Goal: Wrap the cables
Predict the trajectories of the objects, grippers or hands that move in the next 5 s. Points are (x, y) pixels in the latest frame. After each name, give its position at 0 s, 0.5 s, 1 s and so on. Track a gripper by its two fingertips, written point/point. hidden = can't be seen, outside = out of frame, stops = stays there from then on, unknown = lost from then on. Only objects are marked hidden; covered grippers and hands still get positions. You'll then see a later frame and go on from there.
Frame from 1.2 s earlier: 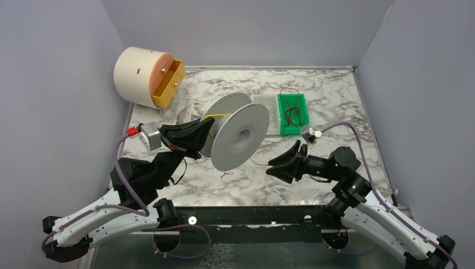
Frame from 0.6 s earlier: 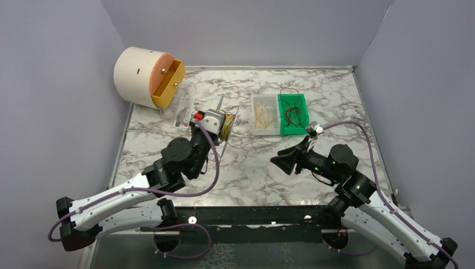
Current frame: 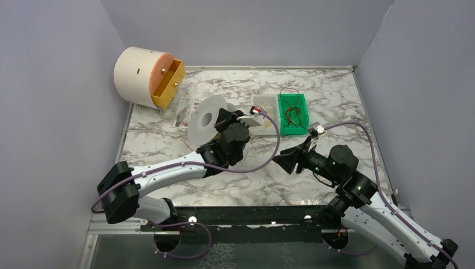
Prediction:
thin red wire: (199, 149) (210, 155) stops
robot's left gripper: (222, 109)/(222, 109) (229, 110)/(229, 110) (229, 114)/(229, 115) (226, 114)/(230, 121) (225, 120)/(234, 130) (229, 127)/(242, 136) (229, 129)/(248, 140) (220, 117)/(242, 129) (203, 114)/(224, 120) (197, 115)/(219, 121) (194, 113)/(216, 118)
robot's right gripper: (273, 157)/(280, 152) (276, 157)/(282, 152) (277, 159)/(283, 154) (277, 159)/(283, 154) (277, 161)/(284, 156) (279, 161)/(286, 156) (283, 158)/(291, 154) (277, 157)/(287, 154) (269, 139)/(284, 136) (280, 115)/(301, 116) (293, 118)/(313, 122)

